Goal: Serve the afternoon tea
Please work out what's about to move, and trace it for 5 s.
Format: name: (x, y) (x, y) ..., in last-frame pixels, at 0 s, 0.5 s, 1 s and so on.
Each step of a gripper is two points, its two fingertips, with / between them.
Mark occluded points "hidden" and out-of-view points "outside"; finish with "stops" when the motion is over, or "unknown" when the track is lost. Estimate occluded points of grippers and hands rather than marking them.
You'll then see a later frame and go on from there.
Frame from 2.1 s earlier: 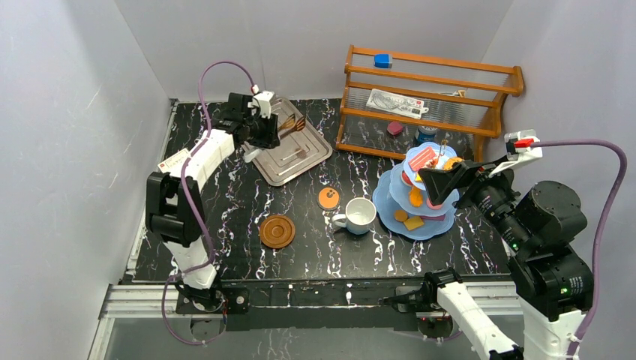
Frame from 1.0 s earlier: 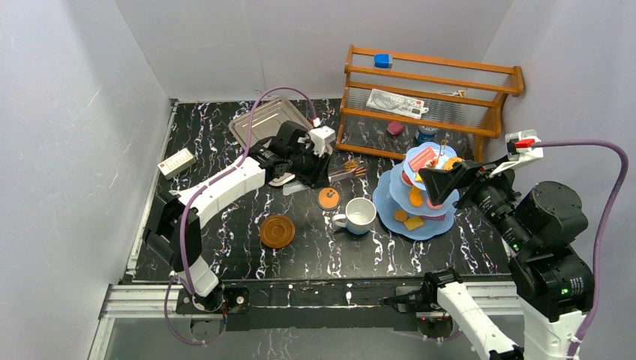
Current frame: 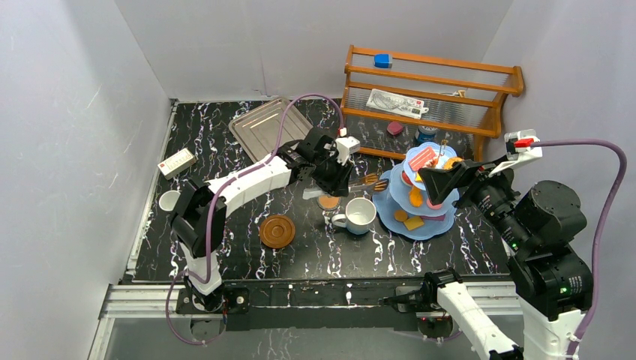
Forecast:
metal serving tongs: (346, 188) (350, 194) (351, 193) (352, 193) (351, 192) (346, 186) (341, 180) (305, 161) (268, 142) (256, 135) (256, 136)
small round golden cookie: (376, 182) (379, 189) (381, 189) (383, 192) (388, 202) stops
robot's left gripper: (342, 190)/(348, 195) (348, 196)/(353, 201) (351, 195)/(356, 200) (351, 195)/(357, 201) (351, 195)/(357, 201) (348, 193)/(354, 198) (339, 182)/(345, 186) (304, 170)/(311, 173) (259, 147)/(266, 148) (251, 139)/(258, 140) (250, 143)/(258, 144)

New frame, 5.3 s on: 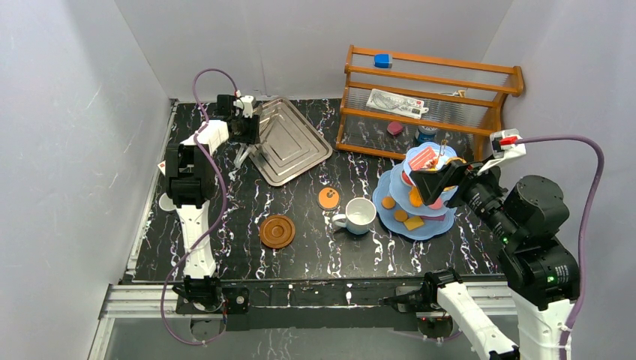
robot's left gripper: (249, 140)/(259, 142) (244, 137)/(264, 139) (240, 125)/(262, 126) (256, 165)/(277, 170) (253, 184)/(275, 184) (250, 197)/(270, 196) (254, 203)/(271, 203) (255, 203)/(272, 203) (256, 204)/(273, 204) (254, 202)/(271, 202) (251, 200)/(269, 201)
robot's right gripper: (410, 169)/(441, 164) (402, 173)/(431, 169) (385, 181)/(409, 178) (378, 179)/(399, 178) (377, 177)/(396, 178) (363, 186)/(380, 185) (348, 209)/(364, 205) (340, 213)/(354, 208) (331, 218)/(346, 214) (318, 222)/(338, 225) (328, 215)/(344, 228)

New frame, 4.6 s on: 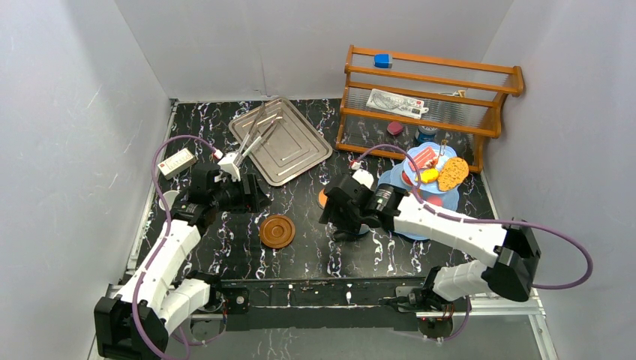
large blue and white mug: (358, 216) (358, 216) (359, 216) (360, 216) (361, 216) (362, 217) (362, 217) hidden hidden (332, 209) (326, 198)
robot's left gripper: (253, 201)/(270, 202) (251, 200)/(269, 201) (251, 200)/(269, 201) (251, 200)/(269, 201) (251, 200)/(269, 201) (251, 200)/(269, 201) (251, 200)/(269, 201) (251, 200)/(269, 201) (251, 200)/(269, 201) (249, 202)/(271, 200) (253, 215)/(270, 208)
robot's right gripper: (321, 219)/(339, 226) (332, 215)/(348, 229) (335, 211)/(348, 227) (339, 214)/(351, 227) (343, 226)/(354, 234) (343, 225)/(356, 233) (344, 227)/(352, 231) (345, 227)/(351, 229) (343, 233)/(349, 233) (335, 229)/(341, 228) (332, 216)/(338, 214)

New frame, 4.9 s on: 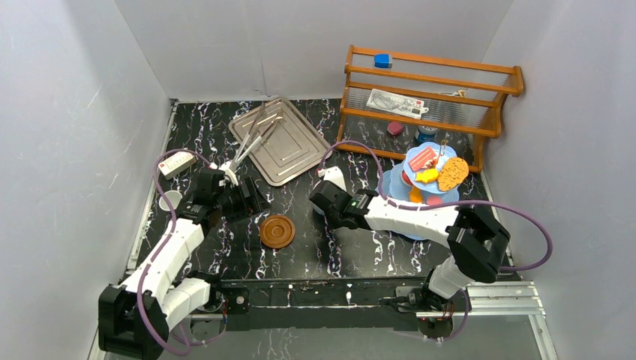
large blue and white mug: (326, 200) (326, 186) (331, 183) (336, 181) (339, 185) (339, 188) (340, 193) (336, 203) (335, 207) (338, 210) (344, 217)
brown wooden saucer: (277, 231) (277, 231) (273, 231) (268, 231) (269, 230) (276, 229) (298, 226) (309, 222) (312, 222) (318, 223) (335, 228)
robot's left gripper: (252, 213)/(270, 207) (260, 223)/(273, 217) (265, 229)/(280, 224) (255, 227)/(273, 221) (246, 222)/(262, 216) (256, 230)/(269, 224) (283, 231)/(294, 226) (294, 228)/(304, 224) (289, 218)/(293, 217) (305, 220)/(310, 219) (327, 227)/(334, 225)
robot's right gripper: (332, 218)/(337, 217) (333, 206)/(339, 204) (338, 204)/(344, 202) (344, 205)/(350, 203) (347, 209)/(352, 207) (347, 212)/(352, 210) (350, 217)/(355, 215) (344, 226)/(349, 224) (343, 228)/(348, 226) (347, 232)/(351, 230) (356, 241)/(361, 239)

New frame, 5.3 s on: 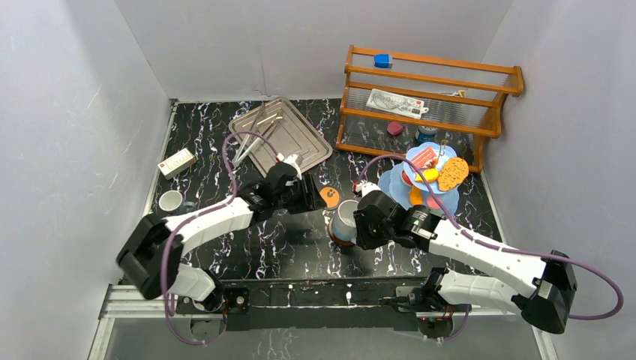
large blue and white mug: (348, 221) (350, 222) (354, 222) (361, 223) stops
brown wooden saucer: (345, 231) (346, 230) (349, 230) (360, 230) stops
robot's left gripper: (313, 206)/(324, 205) (274, 187)/(299, 192) (263, 186)/(289, 192) (262, 186)/(289, 192) (261, 186)/(288, 193) (261, 186)/(289, 193) (266, 193)/(291, 201) (270, 189)/(293, 194) (278, 195)/(298, 191) (295, 205)/(305, 202) (313, 204)/(322, 202)
robot's right gripper: (357, 242)/(362, 240) (353, 241)/(359, 239) (361, 243)/(366, 241) (369, 244)/(374, 243) (367, 246)/(372, 244) (364, 248)/(374, 246) (350, 236)/(379, 231) (354, 214)/(382, 208) (361, 212)/(389, 201) stops

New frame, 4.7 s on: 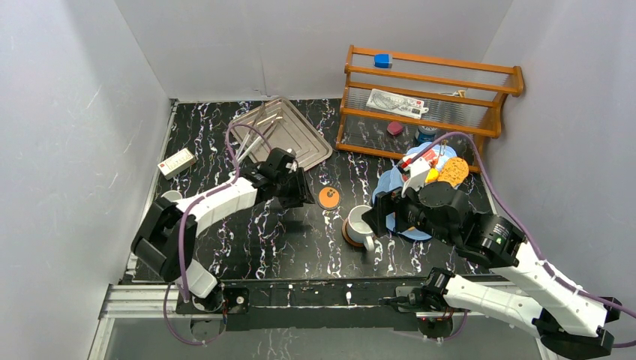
small orange coaster: (329, 198) (330, 198) (338, 193) (345, 191) (347, 190) hidden hidden hidden (339, 176) stops
robot's left gripper: (305, 204)/(313, 202) (317, 206)/(325, 204) (327, 199)/(333, 197) (335, 187)/(341, 185) (335, 202)/(345, 199) (353, 204)/(363, 201) (348, 187)/(360, 186) (327, 179)/(346, 179) (277, 177)/(305, 174) (222, 200)/(245, 186) (194, 208)/(203, 193)

